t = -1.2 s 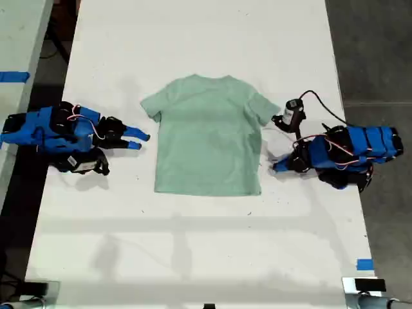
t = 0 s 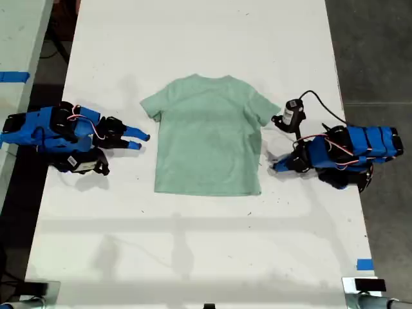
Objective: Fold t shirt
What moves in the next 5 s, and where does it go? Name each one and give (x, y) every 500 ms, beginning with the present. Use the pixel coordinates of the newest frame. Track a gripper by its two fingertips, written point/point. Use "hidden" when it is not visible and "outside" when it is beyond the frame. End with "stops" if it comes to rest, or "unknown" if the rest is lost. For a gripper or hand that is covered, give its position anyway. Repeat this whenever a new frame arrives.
robot's right gripper: (277, 167)/(277, 168) (278, 167)/(277, 168) (278, 164)/(277, 164) (272, 164)/(271, 164) (276, 108)/(259, 107) (281, 110)/(269, 105) (265, 95)/(264, 95) (220, 108)/(216, 109) (254, 102)/(243, 101) (278, 156)/(277, 157) (278, 156)/(276, 157)

